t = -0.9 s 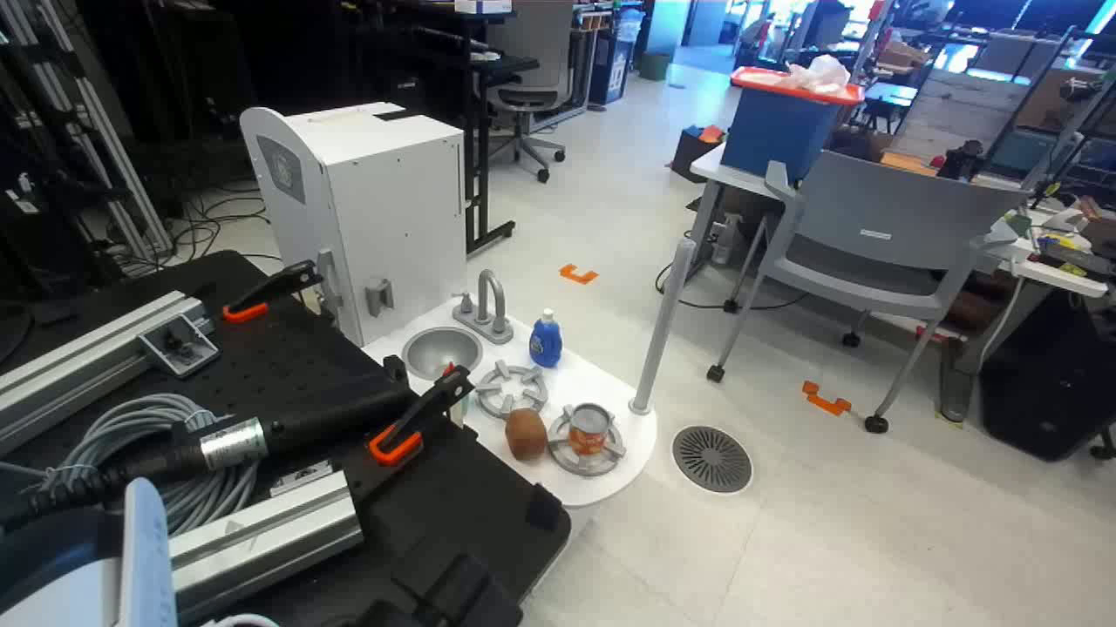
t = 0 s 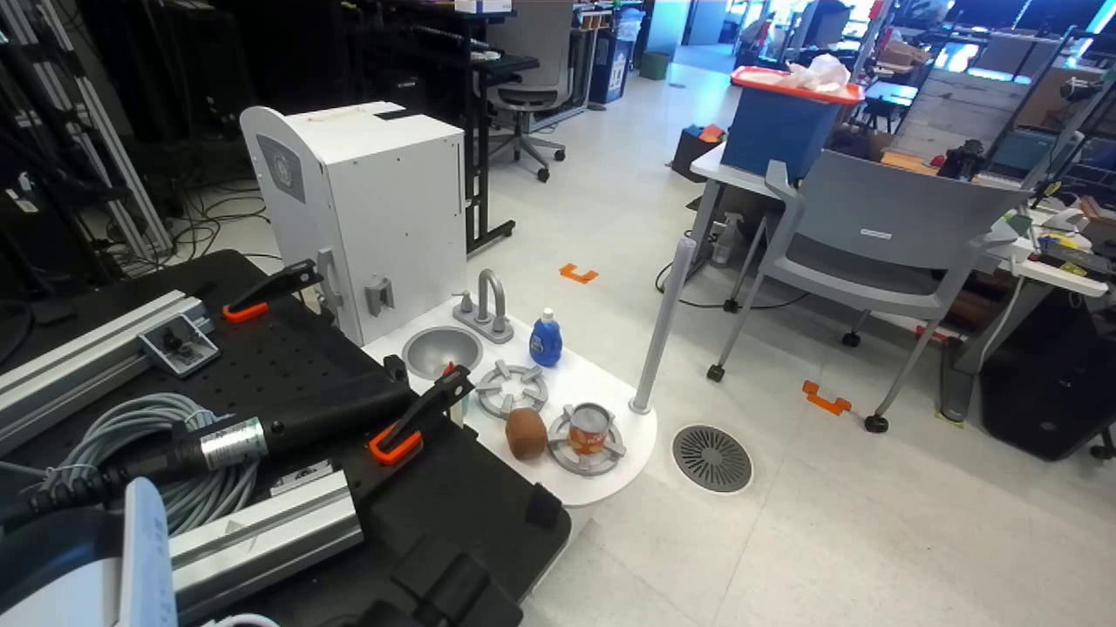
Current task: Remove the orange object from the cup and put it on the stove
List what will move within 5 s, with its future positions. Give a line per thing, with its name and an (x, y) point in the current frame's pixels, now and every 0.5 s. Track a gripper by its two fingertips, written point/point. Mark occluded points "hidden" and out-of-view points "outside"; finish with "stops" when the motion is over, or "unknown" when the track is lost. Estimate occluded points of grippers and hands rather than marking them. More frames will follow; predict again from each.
gripper: outside (489, 77)/(432, 88) (500, 299)/(461, 275) (512, 374)/(477, 351) (494, 402)/(462, 384) (487, 395)/(451, 379) (474, 380)/(436, 364) (473, 384)/(436, 369) (465, 385)/(428, 372) (464, 383)/(438, 374) (465, 380)/(450, 375)

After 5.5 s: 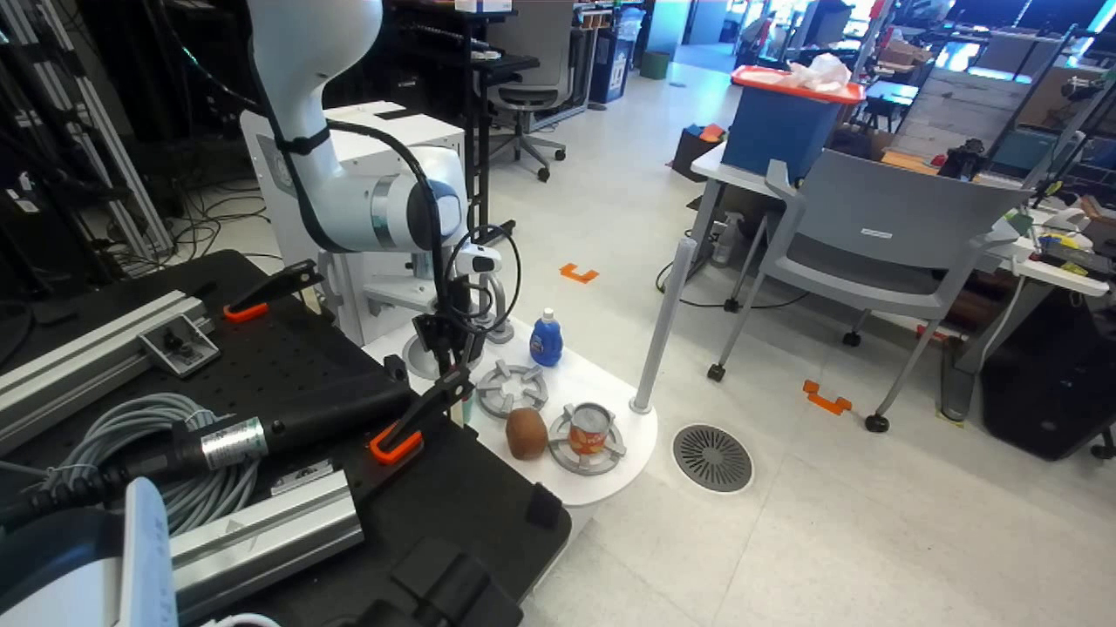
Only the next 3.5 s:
orange cylindrical block: (457, 380) (477, 356) (502, 336) (521, 352) (516, 374) stops
gripper: (463, 379)/(447, 374) (469, 343)/(453, 338) (507, 326)/(491, 321) (524, 343)/(511, 337) (520, 365)/(508, 359) (517, 359)/(505, 353) (517, 362)/(501, 355) (516, 377)/(486, 364)

